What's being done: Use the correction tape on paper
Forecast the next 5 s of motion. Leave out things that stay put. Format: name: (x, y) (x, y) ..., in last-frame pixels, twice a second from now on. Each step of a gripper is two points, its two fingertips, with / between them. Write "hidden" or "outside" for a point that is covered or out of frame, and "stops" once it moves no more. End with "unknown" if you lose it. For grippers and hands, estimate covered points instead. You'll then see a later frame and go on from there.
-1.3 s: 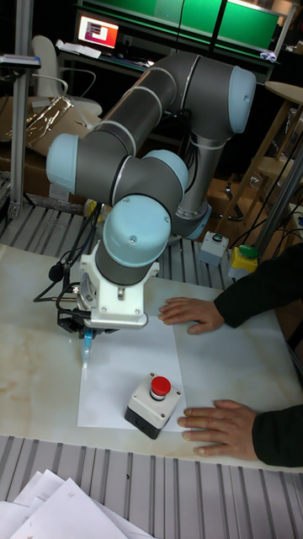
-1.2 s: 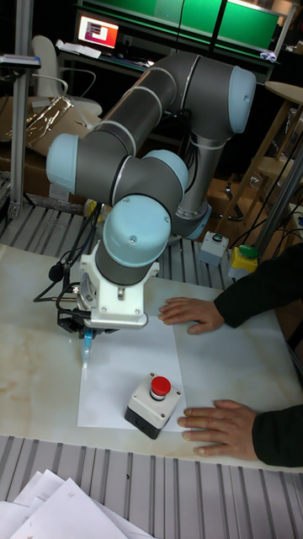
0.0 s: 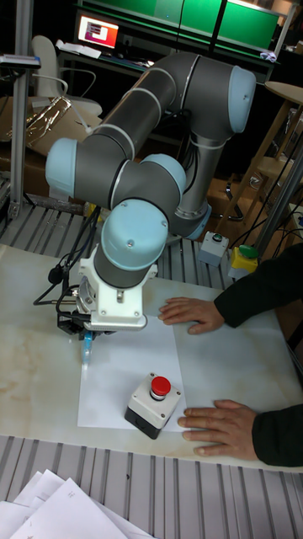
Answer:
blue correction tape dispenser: (88, 345) (87, 344) (87, 342) (87, 341) (88, 340) (89, 338) (98, 344) (110, 351) (116, 357) (122, 364) (127, 370)
black two-finger gripper: (83, 339)/(93, 340) (83, 338)/(93, 339) (82, 337)/(92, 338) (83, 336)/(93, 337) (83, 335)/(93, 336) (85, 332)/(95, 333) (93, 339)/(103, 340) (104, 347)/(114, 348) (108, 353)/(117, 354) (107, 358)/(114, 359) (107, 364)/(110, 364)

